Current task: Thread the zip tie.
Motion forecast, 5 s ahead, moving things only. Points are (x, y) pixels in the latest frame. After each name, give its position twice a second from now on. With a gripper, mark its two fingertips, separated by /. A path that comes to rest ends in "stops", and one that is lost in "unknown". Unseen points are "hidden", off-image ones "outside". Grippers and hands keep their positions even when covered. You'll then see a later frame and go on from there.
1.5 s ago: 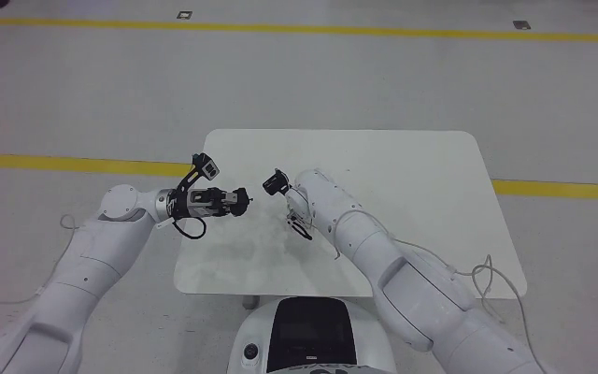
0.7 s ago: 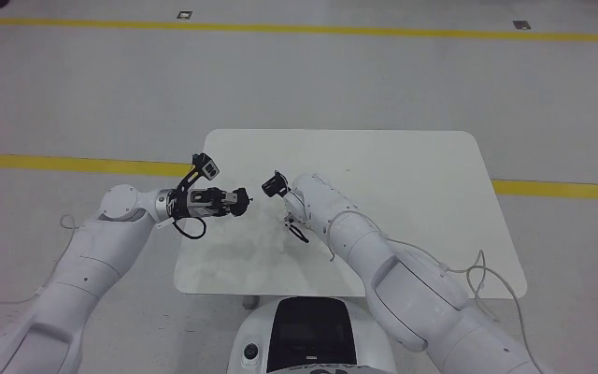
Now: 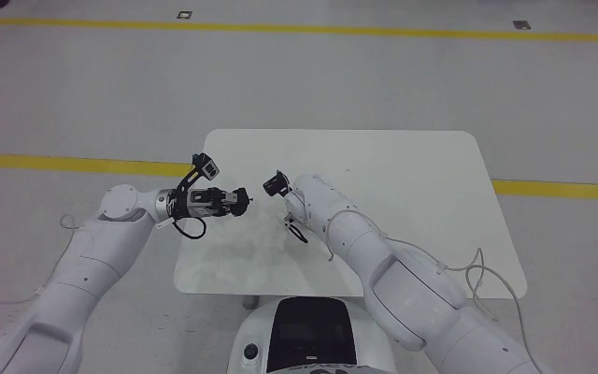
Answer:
robot's right gripper: (294, 216)/(300, 212) (294, 216)/(300, 211) (296, 217)/(300, 214) (294, 217)/(300, 213) (292, 217)/(300, 211) (296, 218)/(301, 214) (299, 217)/(299, 216) (297, 213)/(297, 212) (293, 207)/(293, 207) (293, 205)/(294, 205) (291, 200)/(292, 199)

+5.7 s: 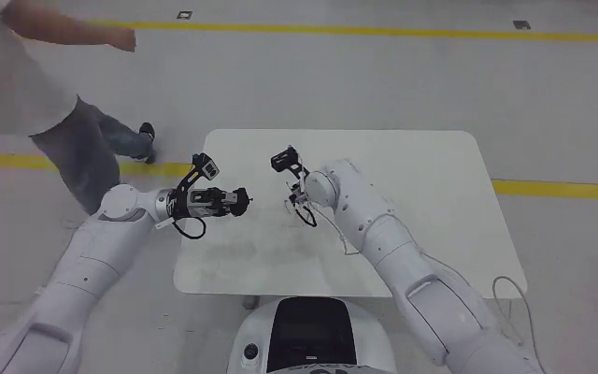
black zip tie: (293, 196) (294, 195) (295, 193) (292, 190) (279, 185) (270, 176) (263, 176) (263, 171) (259, 180) (258, 186) (253, 194)
robot's right gripper: (294, 195)/(295, 195) (302, 195)/(303, 195) (291, 197)/(292, 196) (290, 190)/(291, 189) (278, 185)/(279, 185) (269, 176)/(270, 176) (261, 176)/(261, 175) (263, 171)/(263, 170) (258, 179)/(258, 179) (256, 184)/(256, 184) (250, 198)/(250, 198)

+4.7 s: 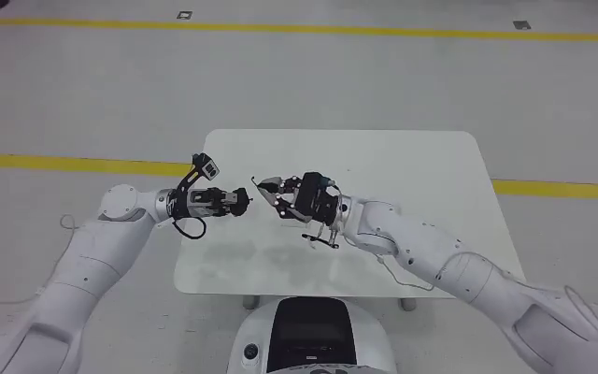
black zip tie: (258, 187) (250, 198) (249, 197) (248, 194) (248, 194) (248, 194) (248, 194) (248, 194) (248, 195) (248, 201) (248, 205)
robot's right gripper: (257, 187)/(257, 186) (249, 199)/(249, 198) (248, 197)/(248, 196) (247, 194)/(247, 193) (247, 194)/(247, 193) (247, 194)/(247, 193) (247, 194)/(247, 193) (247, 194)/(247, 193) (247, 194)/(247, 193) (246, 202)/(246, 201) (246, 204)/(246, 204)

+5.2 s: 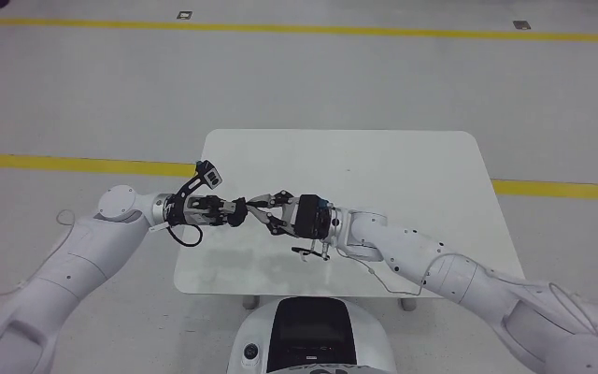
robot's right gripper: (245, 205)/(245, 204) (244, 204)/(244, 203) (244, 204)/(245, 203) (245, 204)/(245, 204) (244, 205)/(245, 205) (245, 206)/(245, 206) (248, 205)/(248, 205) (249, 209)/(249, 209) (248, 210)/(249, 209) (247, 212)/(247, 211) (250, 240)/(264, 182)

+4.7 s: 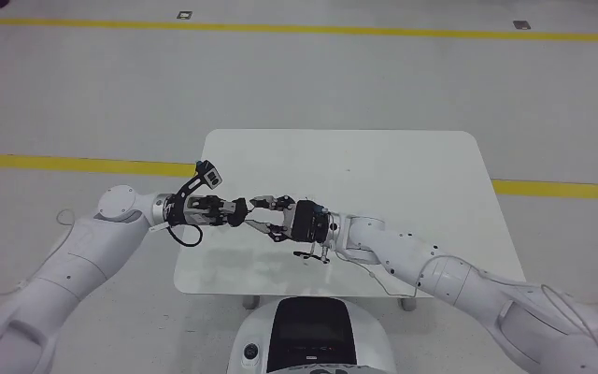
black zip tie: (252, 208) (256, 204) (256, 198) (248, 191) (240, 174) (242, 167) (245, 162) stops
black zip tie: (245, 210) (245, 209) (245, 205) (240, 203) (235, 188) (238, 182) (242, 178) stops
robot's left gripper: (248, 210)/(247, 210) (248, 210)/(247, 210) (246, 202)/(246, 201) (243, 204)/(243, 204) (235, 186)/(235, 185) (241, 182)/(241, 181) (244, 177)/(243, 177) stops
robot's right gripper: (245, 219)/(250, 201) (251, 245)/(268, 179) (255, 237)/(277, 173) (259, 223)/(286, 164) (257, 215)/(285, 159) (253, 216)/(281, 160) (246, 214)/(274, 162) (242, 198)/(257, 170) (240, 195)/(253, 170) (243, 189)/(254, 169) (244, 185)/(252, 171)

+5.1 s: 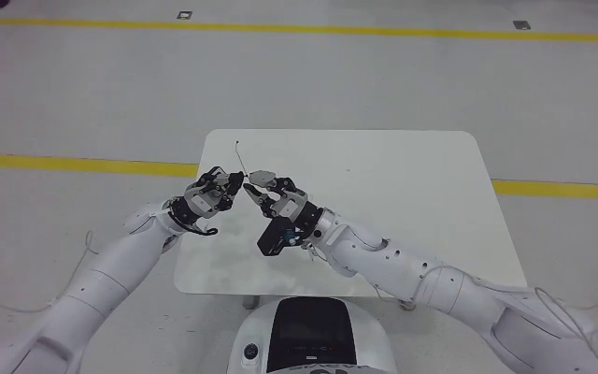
black zip tie: (241, 162) (242, 166) (243, 171) (247, 173) (250, 174) (253, 174) (255, 174) stops
robot's right gripper: (244, 184)/(252, 171) (248, 178)/(249, 177) (252, 177)/(253, 176) (258, 174)/(258, 173) (263, 172)/(264, 172) (266, 173)/(266, 172) (268, 172)/(269, 172) stops

